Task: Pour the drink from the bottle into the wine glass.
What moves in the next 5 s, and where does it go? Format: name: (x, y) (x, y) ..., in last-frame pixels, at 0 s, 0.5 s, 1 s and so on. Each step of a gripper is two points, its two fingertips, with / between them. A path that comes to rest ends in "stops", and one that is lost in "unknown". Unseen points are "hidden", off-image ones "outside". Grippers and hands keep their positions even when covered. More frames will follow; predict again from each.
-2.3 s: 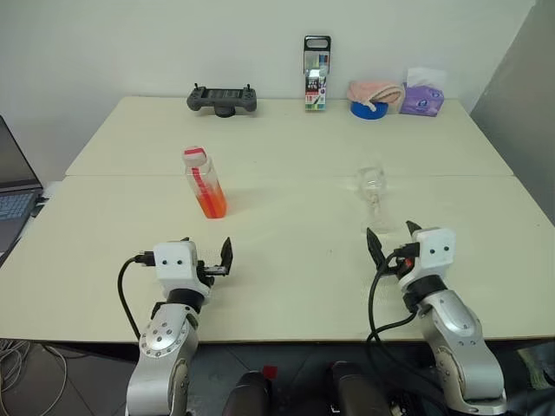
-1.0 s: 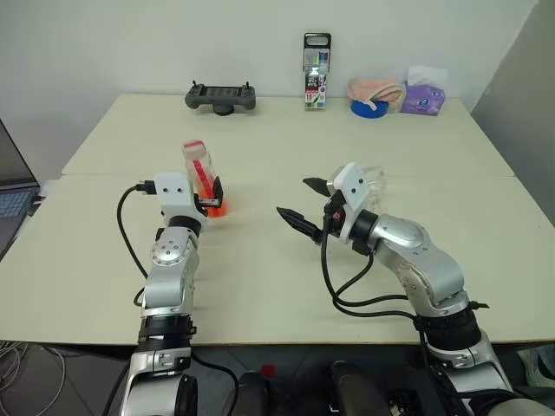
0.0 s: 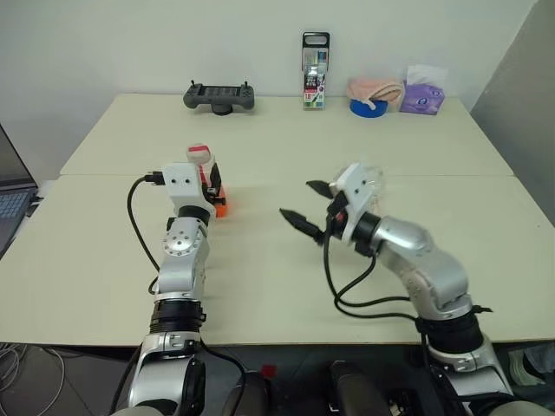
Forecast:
clear bottle of orange drink: (208, 183) (243, 196) (277, 213) (306, 227) (310, 223) (315, 219) (314, 218) (312, 218) (310, 218) (313, 224) (320, 237)
white bottle cap with red stripe: (199, 153) (238, 166) (277, 183) (310, 198) (312, 195) (313, 191) (311, 191) (310, 192) (308, 192) (313, 197) (324, 208)
left gripper: (190, 164)/(215, 161) (229, 176)/(255, 180) (267, 190)/(291, 202) (300, 203)/(325, 221) (303, 200)/(328, 218) (305, 197)/(330, 215) (303, 197)/(327, 214) (301, 198)/(325, 216) (300, 199)/(323, 217) (305, 203)/(328, 223) (316, 213)/(338, 235)
right gripper: (279, 209)/(306, 183) (291, 197)/(313, 174) (291, 200)/(307, 180) (295, 206)/(303, 186) (299, 204)/(311, 177) (304, 201)/(319, 167) (300, 196)/(323, 162) (294, 200)/(322, 172) (292, 201)/(319, 180) (303, 206)/(316, 187) (322, 223)/(317, 198)

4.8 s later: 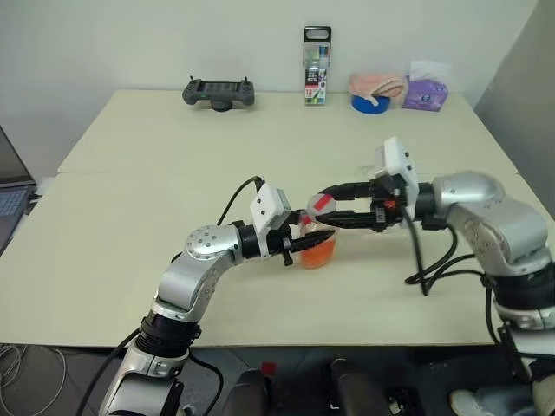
clear bottle of orange drink: (318, 233) (317, 232) (311, 223) (308, 217) (308, 214) (308, 212) (317, 214) stops
white bottle cap with red stripe: (322, 205) (320, 203) (313, 194) (311, 188) (312, 185) (310, 185) (320, 186) (318, 185) stops
left gripper: (313, 210)/(336, 231) (311, 209)/(334, 229) (303, 202)/(327, 220) (298, 196)/(322, 214) (297, 195)/(320, 212) (298, 193)/(321, 211) (310, 192)/(334, 211) stops
right gripper: (315, 218)/(318, 193) (324, 222)/(324, 194) (327, 222)/(334, 188) (308, 208)/(330, 181) (289, 192)/(323, 176) (296, 186)/(317, 177) (310, 198)/(315, 175) (307, 202)/(310, 173) (307, 209)/(312, 172) (302, 199)/(312, 170) (298, 188)/(312, 168)

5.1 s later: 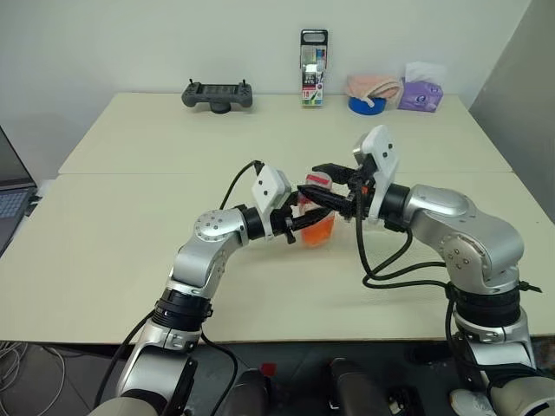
clear bottle of orange drink: (317, 211) (321, 210) (331, 213) (338, 218) (336, 220) (331, 219) (324, 215) (322, 213) stops
white bottle cap with red stripe: (318, 182) (322, 181) (333, 185) (342, 188) (341, 187) (335, 185) (326, 181) (324, 180) stops
left gripper: (308, 191)/(332, 209) (312, 190)/(337, 208) (323, 193)/(347, 213) (332, 197)/(355, 218) (330, 197)/(353, 218) (325, 195)/(347, 215) (316, 191)/(340, 212) (313, 190)/(337, 210) stops
right gripper: (297, 186)/(312, 168) (305, 186)/(312, 169) (318, 196)/(318, 174) (328, 201)/(326, 178) (327, 198)/(326, 176) (327, 203)/(326, 173) (323, 210)/(324, 169) (319, 203)/(328, 166) (311, 202)/(326, 168) (299, 202)/(316, 169) (294, 202)/(310, 170)

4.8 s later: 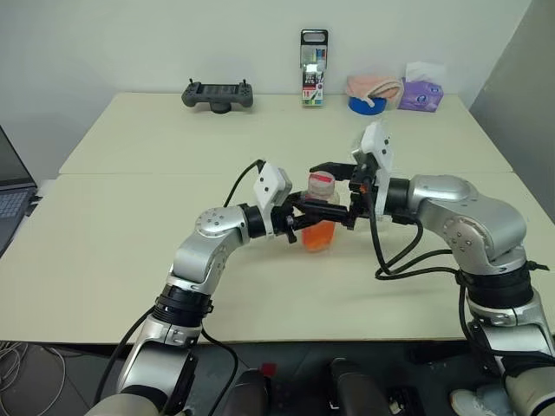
clear bottle of orange drink: (320, 213) (320, 213) (320, 214) (320, 214) (319, 214) (318, 213) (317, 213) (317, 214) (317, 214) (318, 214) (304, 206)
left gripper: (310, 191)/(334, 211) (310, 190)/(334, 210) (310, 191)/(334, 211) (310, 191)/(334, 210) (310, 190)/(333, 210) (309, 190)/(332, 209) (309, 190)/(332, 209) (308, 191)/(332, 210) (309, 191)/(333, 210) (309, 192)/(334, 210) (294, 184)/(319, 200)
right gripper: (292, 202)/(309, 170) (295, 202)/(311, 170) (290, 201)/(305, 167) (289, 203)/(302, 168) (298, 201)/(310, 167) (307, 200)/(318, 166) (311, 198)/(323, 166) (309, 198)/(320, 170) (311, 193)/(322, 172) stops

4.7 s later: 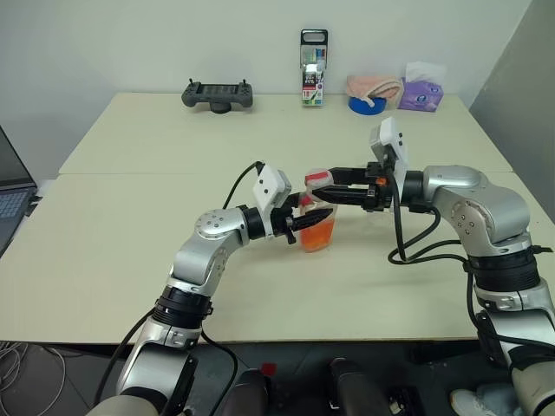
clear bottle of orange drink: (318, 214) (294, 200) (271, 187) (212, 175) (171, 174) (168, 177) (168, 176) (165, 177) (158, 180) stops
white bottle cap with red stripe: (318, 179) hidden hidden (235, 217) (247, 219) (247, 219) (248, 219) (246, 220) (240, 221) stops
clear wine glass: (374, 197) (374, 197) (374, 197) (374, 197) (374, 197) (374, 197) (374, 197) (372, 197) (369, 196) (360, 178) (331, 155)
left gripper: (310, 192)/(334, 210) (283, 179)/(309, 193) (257, 166)/(284, 177) (194, 158)/(226, 163) (150, 157)/(182, 160) (147, 165)/(182, 170) (144, 186)/(182, 197) (207, 210)/(234, 235) (261, 225)/(285, 253) (264, 231)/(288, 259) (234, 231)/(260, 257)
right gripper: (312, 192)/(323, 172) (314, 198)/(323, 174) (316, 205)/(324, 176) (296, 219)/(304, 188) (277, 222)/(287, 193) (277, 209)/(291, 183) (312, 184)/(331, 164) (364, 172)/(384, 160) (352, 200)/(371, 183) (349, 187)/(362, 177) (328, 173)/(335, 169)

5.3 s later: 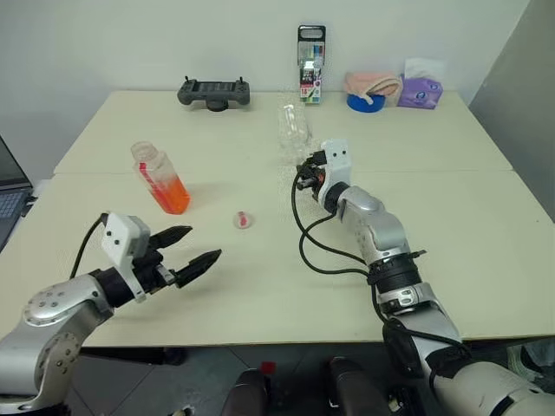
clear bottle of orange drink: (161, 179) (156, 180) (163, 181) (163, 181) (162, 181) (157, 181) (161, 179) (163, 177) (163, 177) (170, 174) (189, 168)
clear wine glass: (297, 143) (283, 176) (303, 191) (306, 196) (307, 198) (304, 198) (307, 197) (312, 198) (312, 198) (314, 198) (319, 198)
left gripper: (193, 228)/(222, 250) (205, 222)/(232, 244) (206, 221)/(233, 242) (205, 220)/(231, 241) (200, 221)/(227, 241) (187, 220)/(217, 237) (129, 203)/(168, 211) (138, 174)/(177, 183) (147, 160)/(188, 166) (157, 151)/(195, 155) (176, 145)/(209, 149)
right gripper: (297, 169)/(303, 166) (284, 195)/(290, 192) (297, 207)/(306, 204) (299, 215)/(309, 210) (300, 226)/(313, 217) (304, 241)/(324, 216) (368, 205)/(382, 161) (359, 163)/(372, 110) (362, 179)/(374, 131) (363, 187)/(377, 141) (366, 193)/(383, 153)

